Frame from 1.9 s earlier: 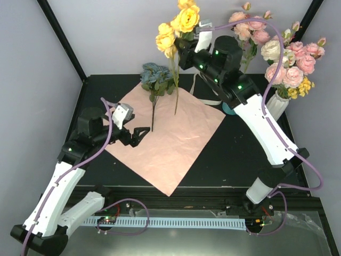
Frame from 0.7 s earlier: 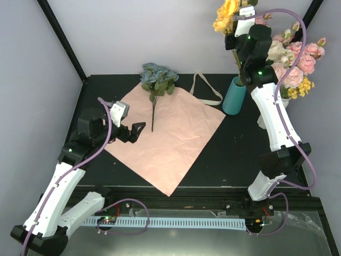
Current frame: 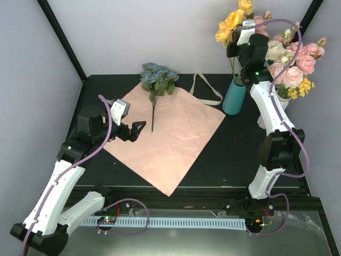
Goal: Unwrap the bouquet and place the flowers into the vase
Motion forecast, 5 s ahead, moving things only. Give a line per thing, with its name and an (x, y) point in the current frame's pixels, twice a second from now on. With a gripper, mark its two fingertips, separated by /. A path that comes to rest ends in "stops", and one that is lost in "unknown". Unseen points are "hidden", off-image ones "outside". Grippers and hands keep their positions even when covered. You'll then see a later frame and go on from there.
yellow rose bunch: (235, 35) (223, 43) (218, 52) (215, 56) stops
blue rose bunch: (158, 85) (158, 85) (158, 85) (158, 85) (158, 85) (158, 85) (158, 85) (158, 85) (157, 80) (151, 50) (151, 53)
robot's left gripper: (128, 112)/(145, 123) (127, 112)/(145, 122) (129, 111)/(147, 119) (137, 106)/(153, 109) (149, 105)/(161, 105) (150, 108)/(158, 108) (151, 111)/(155, 111) (152, 112)/(155, 112) (152, 106)/(153, 106) (148, 90)/(149, 90) (147, 108)/(148, 108)
robot's right gripper: (234, 33)/(234, 33) (222, 45)/(236, 42) (219, 44)/(241, 41) (218, 34)/(240, 32) (221, 49)/(242, 48) (221, 53)/(241, 54) (218, 53)/(238, 54) (218, 53)/(237, 55) (217, 53)/(237, 54) (192, 54)/(208, 53) (168, 58)/(183, 55)

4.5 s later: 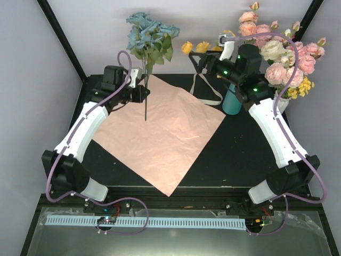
blue rose bunch: (151, 48) (151, 54) (152, 59) (152, 65) (177, 40) (223, 20) (252, 17) (257, 24) (247, 34) (243, 41) (243, 53)
robot's left gripper: (148, 92)/(149, 92) (147, 108)/(148, 109) (148, 114)/(149, 115) (141, 109)/(153, 118) (133, 107)/(150, 117) (129, 109)/(147, 118) (129, 109)/(147, 119) (130, 109)/(147, 119) (131, 106)/(149, 116) (133, 106)/(150, 115) (135, 106)/(152, 116)
robot's right gripper: (190, 55)/(206, 53) (167, 58)/(182, 55) (160, 59)/(164, 58) (162, 59)/(163, 59) (185, 35)/(187, 34) (231, 7)/(233, 7) (267, 11)/(269, 11) (267, 19)/(269, 19) (250, 38)/(263, 38) (250, 45)/(274, 46) (246, 63)/(268, 69)

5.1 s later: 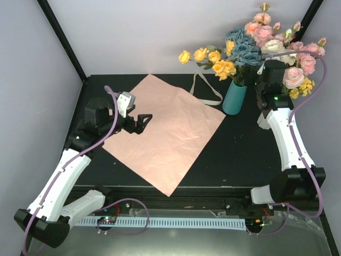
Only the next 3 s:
robot's left gripper: (135, 106)/(152, 116) (135, 107)/(152, 115) (119, 110)/(140, 116) (103, 124)/(124, 125) (100, 124)/(120, 124) (106, 117)/(125, 118) (106, 117)/(125, 118)
robot's right gripper: (244, 67)/(265, 73) (235, 87)/(254, 91) (230, 117)/(250, 118) (242, 121)/(262, 127) (233, 120)/(253, 120) (233, 116)/(253, 116) (233, 116)/(253, 116)

